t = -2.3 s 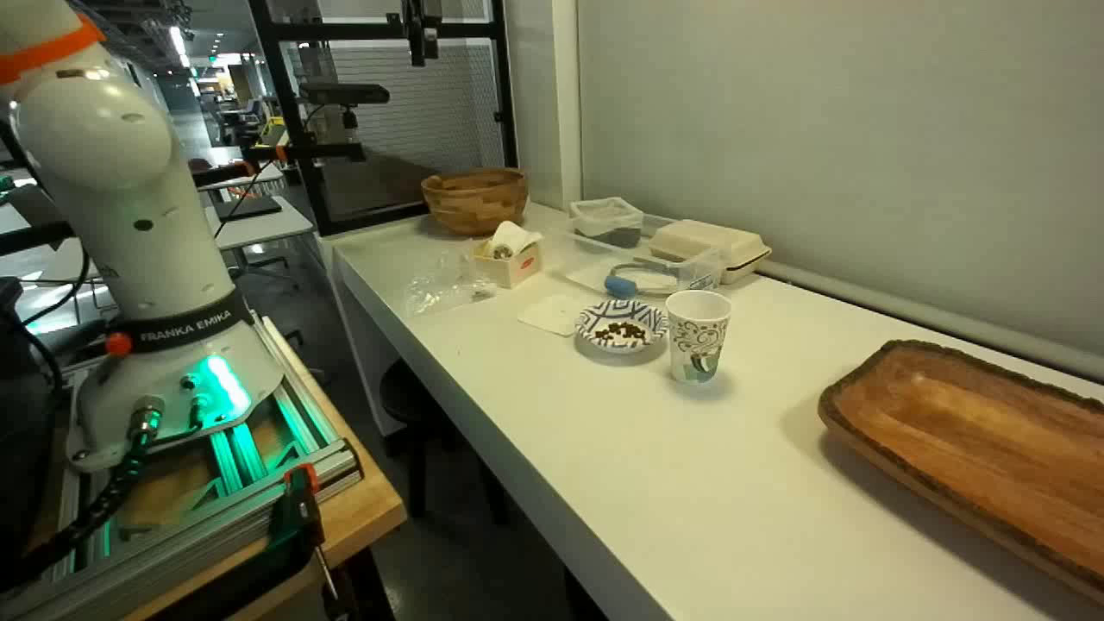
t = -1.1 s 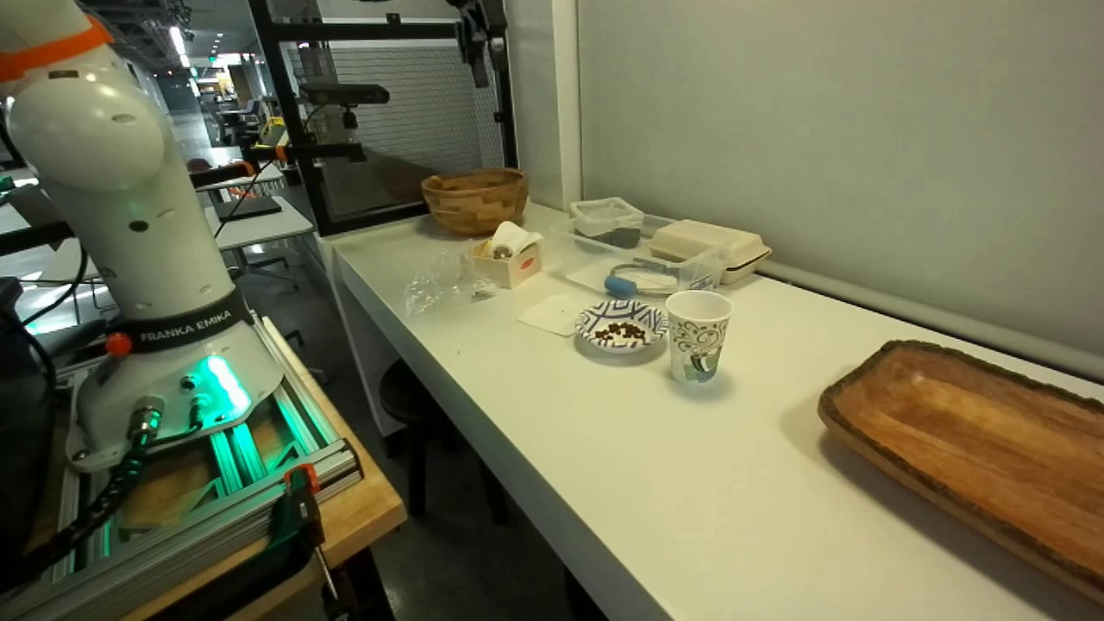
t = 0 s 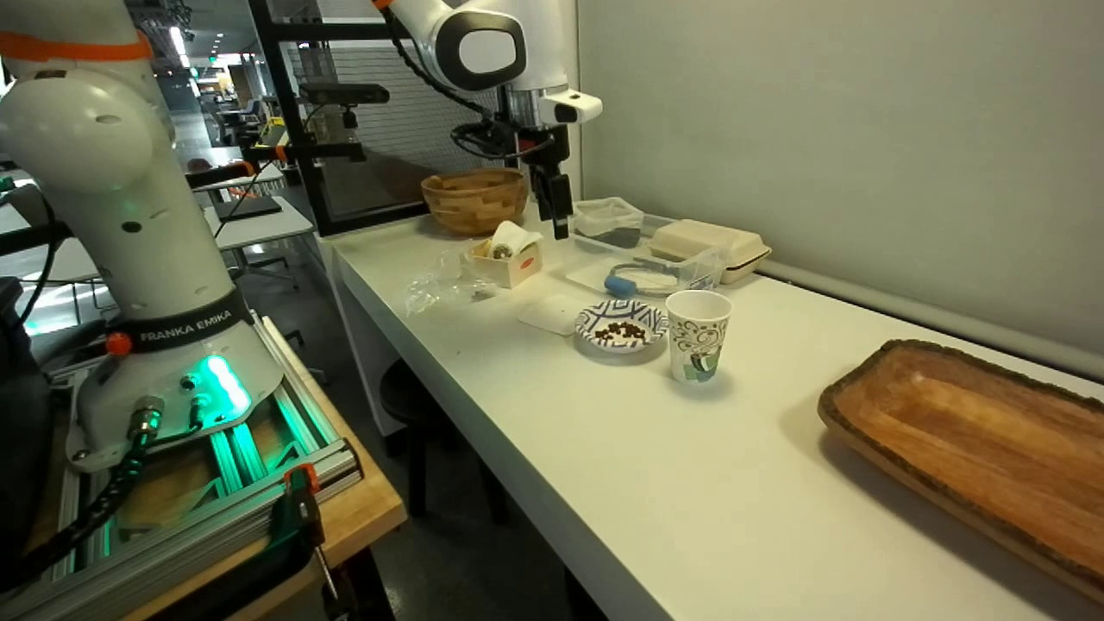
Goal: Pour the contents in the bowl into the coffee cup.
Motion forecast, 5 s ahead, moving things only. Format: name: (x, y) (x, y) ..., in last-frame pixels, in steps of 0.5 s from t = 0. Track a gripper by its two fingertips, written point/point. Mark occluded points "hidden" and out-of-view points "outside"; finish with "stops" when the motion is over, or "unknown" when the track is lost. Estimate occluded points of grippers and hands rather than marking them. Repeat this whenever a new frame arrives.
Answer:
blue and white patterned paper bowl: (621, 328) (621, 328) (621, 328) (621, 328) (621, 328) (621, 328) (621, 328) (619, 326) (617, 323) (600, 301) (603, 255)
dark brown beans: (623, 331) (623, 331) (623, 331) (623, 331) (623, 331) (623, 331) (623, 331) (620, 329) (617, 327) (600, 307) (602, 263)
gripper: (562, 237)/(547, 219) (569, 239)/(554, 223) (598, 272)/(581, 258) (613, 296)/(594, 282) (617, 307)/(599, 295) (614, 320)/(602, 311) (614, 318)/(607, 311) (613, 316)/(609, 312) (612, 311)/(611, 311) (592, 291)/(591, 290) (591, 247)/(590, 247)

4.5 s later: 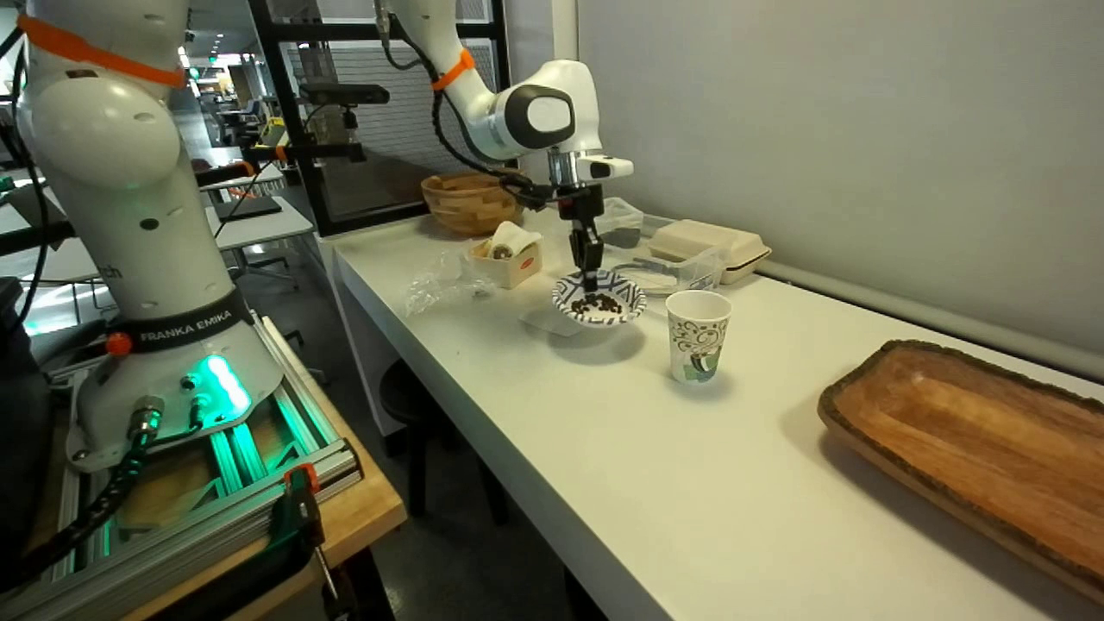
blue and white patterned paper bowl: (599, 298) (603, 251) (605, 230) (603, 224) (602, 224) (606, 223) (610, 221) (619, 217) (630, 217) (639, 227) (654, 242)
dark brown beans: (599, 305) (602, 260) (605, 238) (614, 242) (617, 246) (622, 246) (627, 245) (637, 242) (647, 243) (653, 253) (665, 270)
gripper: (591, 288)/(590, 288) (591, 245)/(590, 244) (591, 219)/(589, 219) (583, 211)/(581, 210) (582, 210)/(580, 209) (582, 210)/(580, 209) (588, 209)/(586, 208) (597, 200)/(595, 199) (603, 197)/(600, 195) (610, 203)/(607, 201) (625, 218)/(622, 216)

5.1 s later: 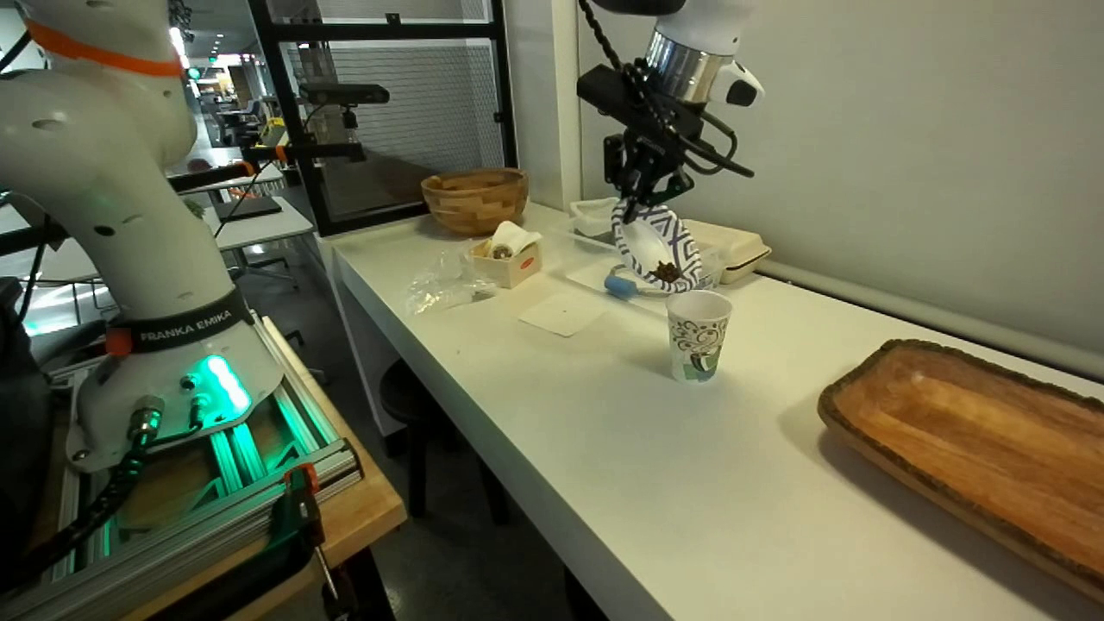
blue and white patterned paper bowl: (657, 245) (675, 246) (679, 238) stops
dark brown beans: (668, 273) (682, 270) stops
gripper: (627, 220)/(624, 218) (644, 216)/(640, 214) (651, 203)/(648, 201) (652, 202)/(650, 200) (658, 197)/(655, 195) stops

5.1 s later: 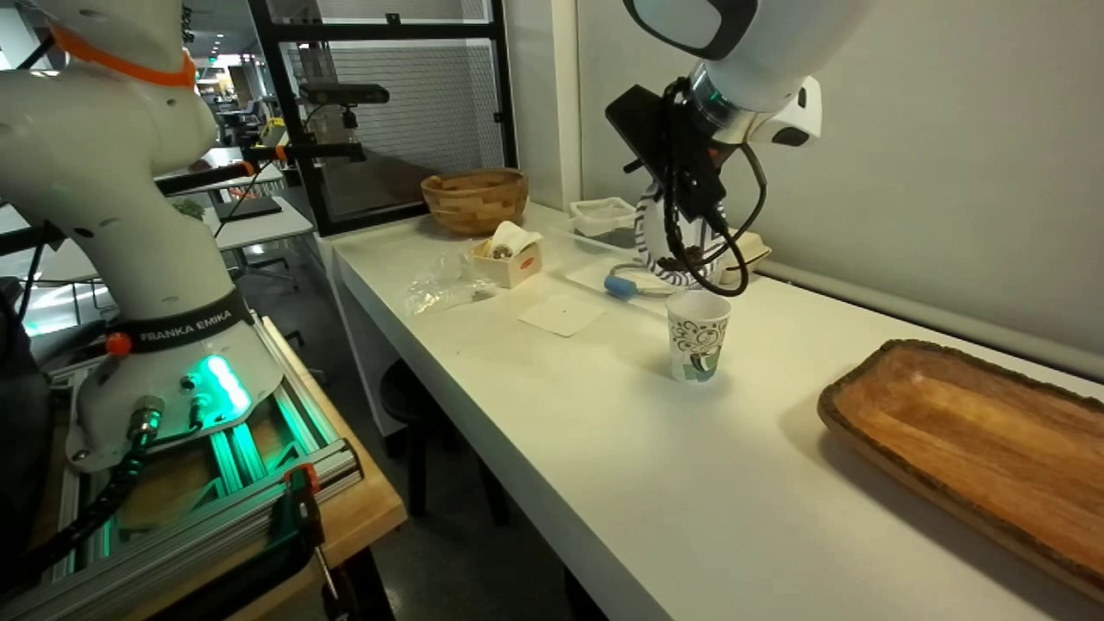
blue and white patterned paper bowl: (680, 235) (677, 233) (681, 235) (684, 235) (688, 235) (692, 233) (692, 231) (691, 228) (689, 222) (688, 215) (688, 211)
gripper: (659, 196)/(656, 192) (655, 195)/(652, 192) (654, 191)/(651, 188) (664, 196)/(661, 192) (664, 195)/(662, 192) (667, 192)/(665, 189) (667, 191)/(665, 187) (667, 189)/(665, 185) (667, 181)/(665, 177) (665, 174)/(663, 170) (668, 169)/(666, 165)

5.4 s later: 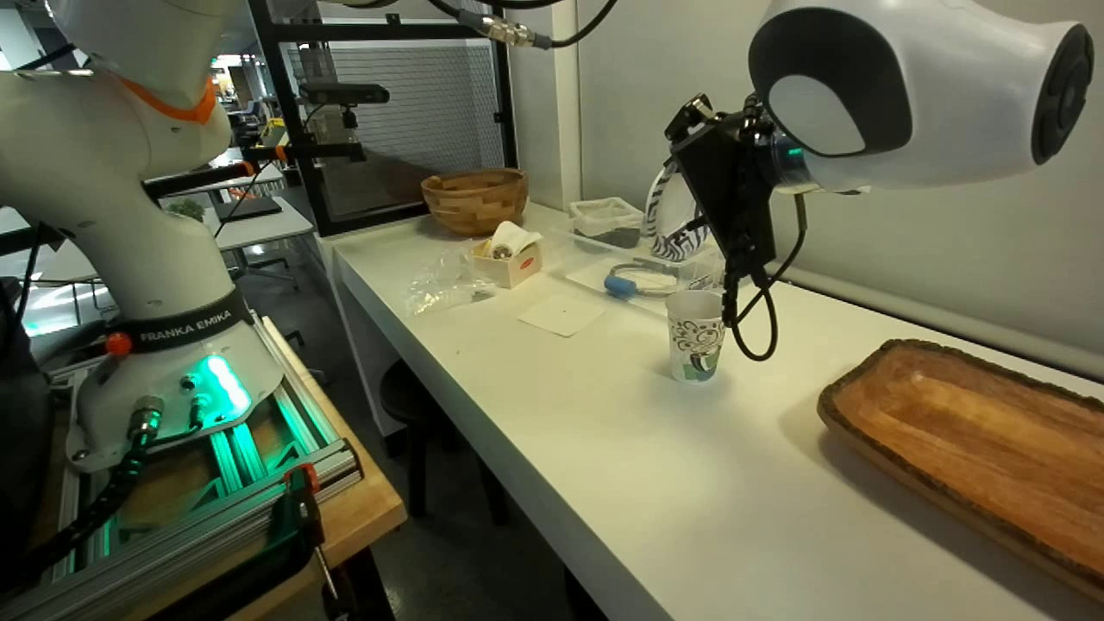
blue and white patterned paper bowl: (688, 207) (690, 201) (697, 197) (696, 194) (695, 193) (694, 191) (692, 181) (698, 184) (715, 201) (709, 195) (697, 210)
gripper: (670, 166)/(668, 162) (672, 157)/(670, 153) (679, 153)/(677, 149) (678, 150)/(676, 146) (680, 151)/(679, 146) (679, 149)/(677, 145) (675, 127)/(673, 123) (687, 142)/(686, 137) (704, 161)/(702, 157) (690, 157)/(687, 153) (670, 185)/(667, 183)

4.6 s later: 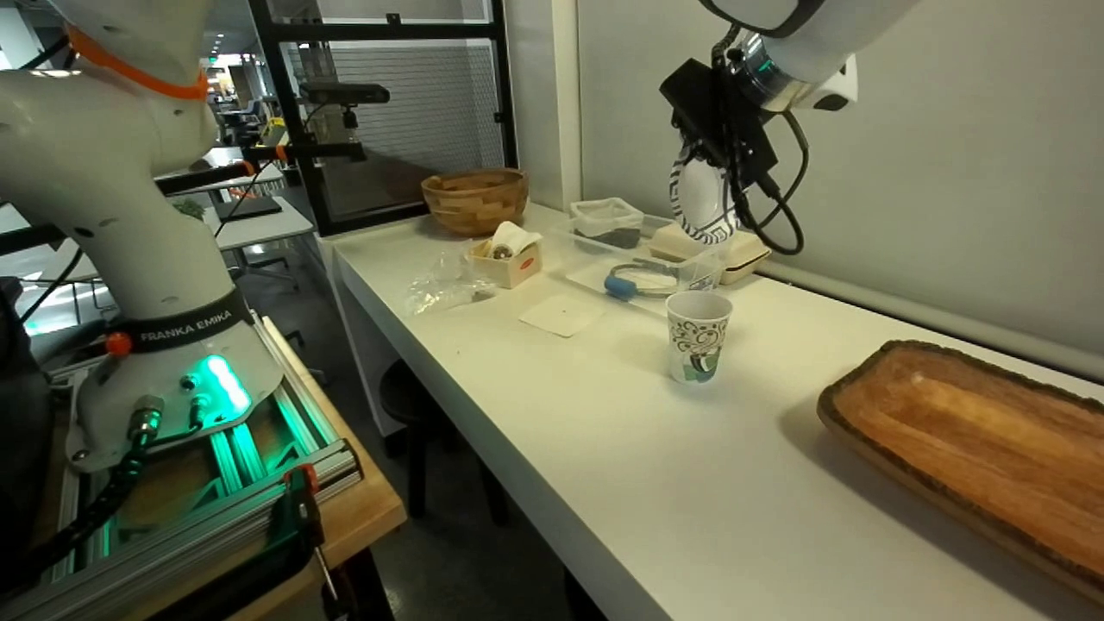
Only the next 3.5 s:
blue and white patterned paper bowl: (707, 193) (695, 213) (692, 217) (722, 219) (780, 239) (823, 244) (815, 269) (794, 299)
gripper: (686, 159)/(683, 156) (665, 192)/(662, 191) (663, 201)/(660, 200) (687, 207)/(684, 207) (732, 238)/(728, 238) (787, 247)/(783, 249) (777, 264)/(774, 265) (780, 259)/(761, 263)

